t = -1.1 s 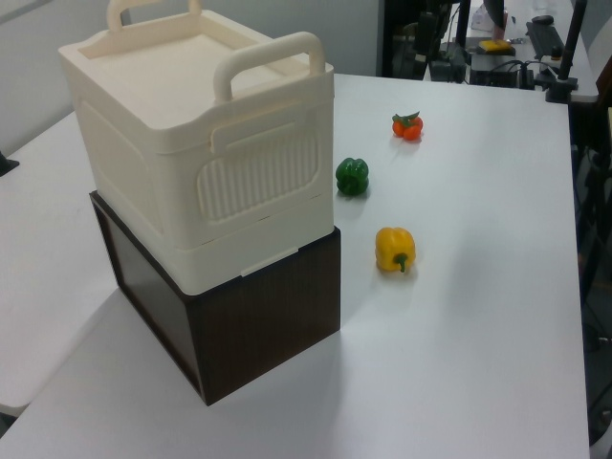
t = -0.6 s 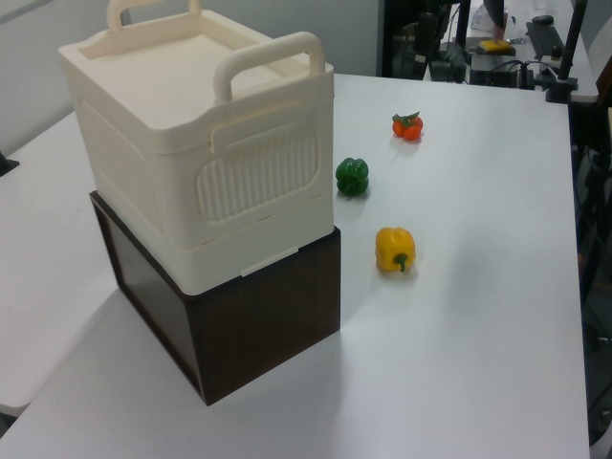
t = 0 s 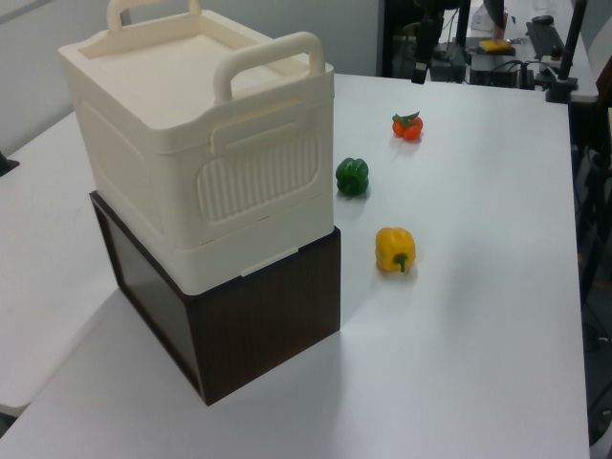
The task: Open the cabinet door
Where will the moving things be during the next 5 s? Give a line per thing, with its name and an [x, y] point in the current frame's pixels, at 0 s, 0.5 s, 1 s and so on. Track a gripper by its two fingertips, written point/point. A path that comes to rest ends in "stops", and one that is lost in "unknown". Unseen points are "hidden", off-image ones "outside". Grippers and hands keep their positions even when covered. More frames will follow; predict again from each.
gripper: [421, 75]/[416, 90] [408, 82]/[425, 99] [397, 91]/[422, 108] [375, 106]/[391, 115] [347, 118]/[360, 126] [333, 123]/[343, 130] [324, 125]/[333, 132] [317, 130]/[325, 136] [314, 130]/[322, 137] [317, 130]/[322, 135] [341, 122]/[346, 126]

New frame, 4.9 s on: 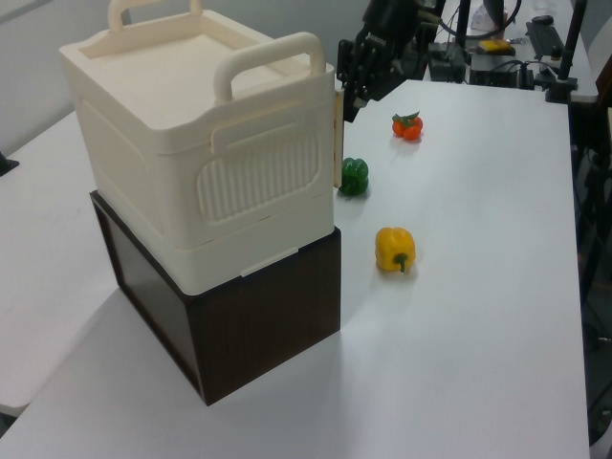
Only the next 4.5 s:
cream cabinet door: [285, 116] [294, 111] [300, 104] [304, 95] [303, 86] [297, 79] stops
gripper: [337, 124]/[342, 128] [354, 115]/[359, 118] [369, 107]/[371, 108] [373, 94]/[375, 95] [368, 75]/[370, 77] [354, 61]/[355, 63] [353, 49]/[355, 53] [386, 34]/[393, 48] [438, 33]/[436, 44] [454, 52]/[443, 65]

